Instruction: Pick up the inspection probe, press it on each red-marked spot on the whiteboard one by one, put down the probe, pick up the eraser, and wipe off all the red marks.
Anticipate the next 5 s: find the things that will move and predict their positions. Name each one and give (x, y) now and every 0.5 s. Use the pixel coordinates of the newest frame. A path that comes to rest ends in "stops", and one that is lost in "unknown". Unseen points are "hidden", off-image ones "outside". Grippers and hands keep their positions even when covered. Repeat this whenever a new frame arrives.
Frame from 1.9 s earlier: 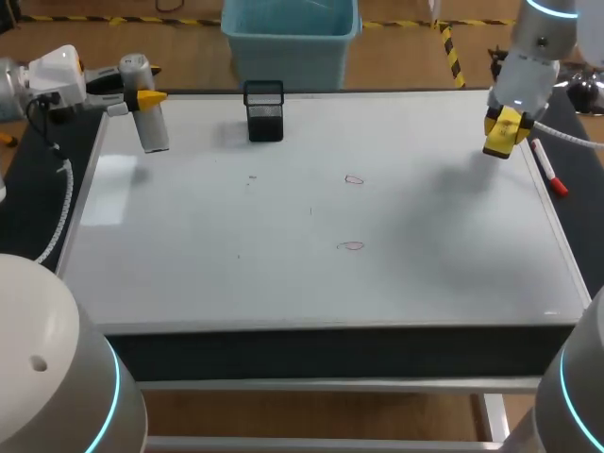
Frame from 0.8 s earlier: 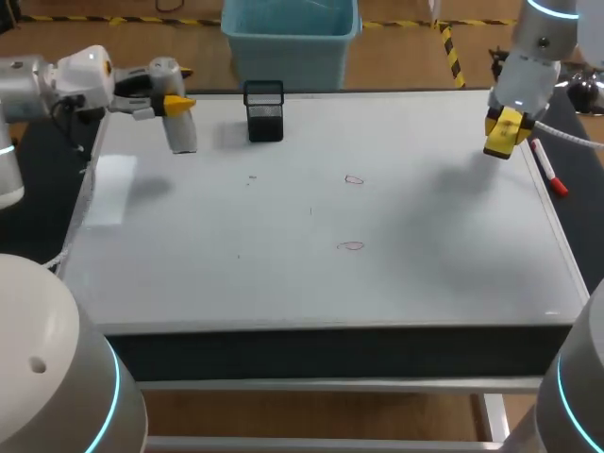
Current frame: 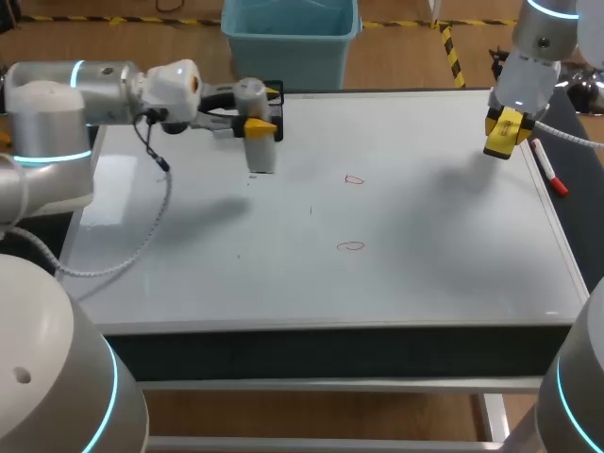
silver inspection probe: (256, 126) (287, 129) (318, 132) (349, 135) (353, 138) (355, 139) (350, 135) (336, 126) (295, 118) (229, 120) (184, 127)
robot's left gripper: (270, 107) (317, 108) (350, 113) (366, 118) (369, 121) (371, 123) (371, 122) (362, 111) (310, 97) (238, 99) (180, 108)

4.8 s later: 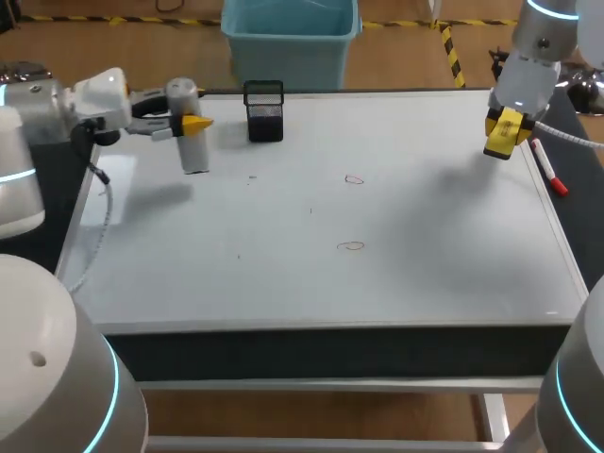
silver inspection probe: (189, 126) (177, 129) (165, 132) (158, 134) stops
yellow whiteboard eraser: (504, 131) (479, 135) (454, 138) (417, 145) (369, 156) (358, 164) (349, 175) (351, 179) (358, 179) (376, 177) (398, 173)
robot's left gripper: (199, 105) (168, 111) stops
robot's right gripper: (505, 135) (505, 135) (479, 133) (410, 152) (364, 158) (349, 167) (350, 176) (351, 180) (355, 181) (373, 180) (396, 176)

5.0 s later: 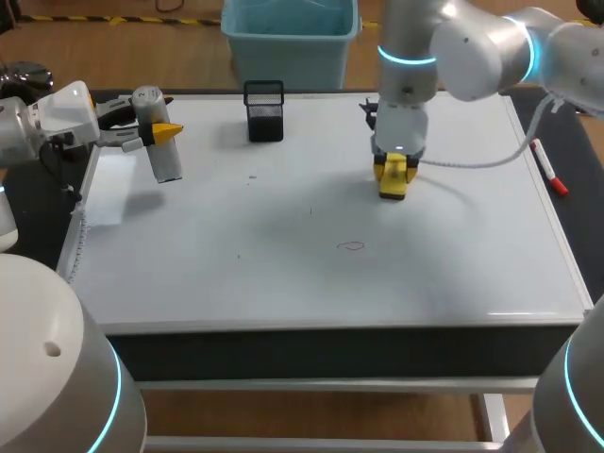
silver inspection probe: (158, 134) (158, 134) (158, 134) (158, 134) (167, 138) (200, 157) (255, 180) (314, 190) (345, 197) (352, 201) (350, 203)
yellow whiteboard eraser: (394, 174) (449, 157) (499, 144) (517, 146) stops
robot's left gripper: (168, 112) (168, 112) (168, 112) (168, 112) (168, 112) (213, 138) (266, 166) (331, 172) (367, 185) stops
robot's right gripper: (394, 177) (449, 151) (501, 147) (519, 149) stops

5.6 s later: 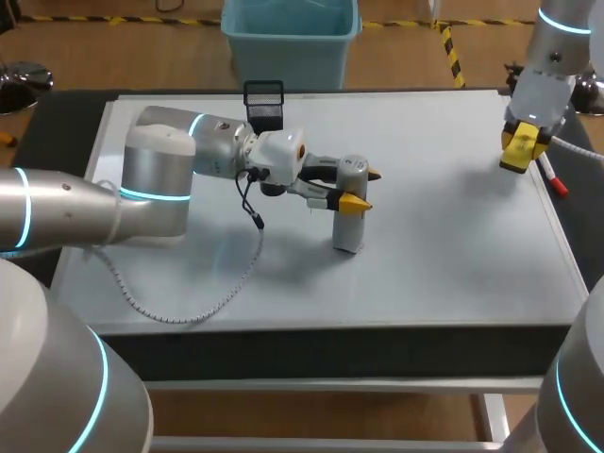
silver inspection probe: (350, 204) (351, 204) (311, 173) (252, 162) (193, 151) (163, 147) stops
yellow whiteboard eraser: (520, 146) (520, 146) (520, 146) (520, 146) (520, 146) (520, 146) (496, 152) (460, 187) (411, 221) (364, 238) (346, 236)
robot's left gripper: (369, 188) (369, 188) (328, 154) (247, 130) (189, 127) (174, 125) stops
robot's right gripper: (522, 149) (522, 149) (522, 150) (522, 150) (522, 150) (522, 150) (496, 157) (459, 191) (414, 226) (365, 241) (346, 239)

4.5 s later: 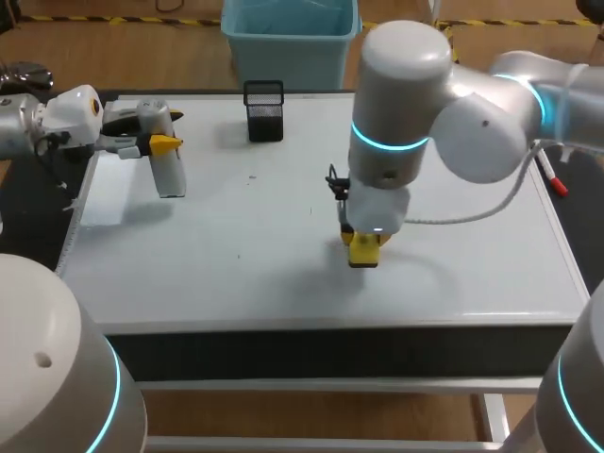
yellow whiteboard eraser: (364, 238) (346, 236) (339, 240) (337, 243) (357, 239) (376, 235) (396, 227) (415, 216) (434, 205) (446, 189) (438, 156)
robot's right gripper: (365, 241) (346, 239) (340, 243) (338, 245) (350, 244) (376, 238) (395, 234) (425, 211) (438, 205) (446, 197) (444, 159)

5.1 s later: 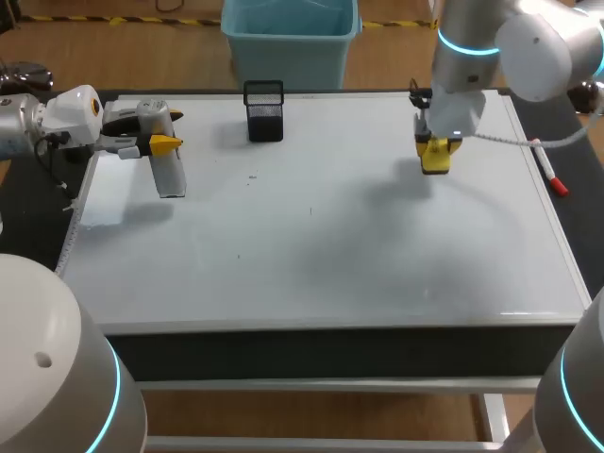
yellow whiteboard eraser: (435, 148) (410, 116) (394, 103) (382, 101) (381, 103) stops
robot's right gripper: (437, 152) (412, 118) (396, 104) (384, 102) (383, 105) (381, 104) (395, 96) (433, 78) (458, 60) (470, 55) (471, 55)

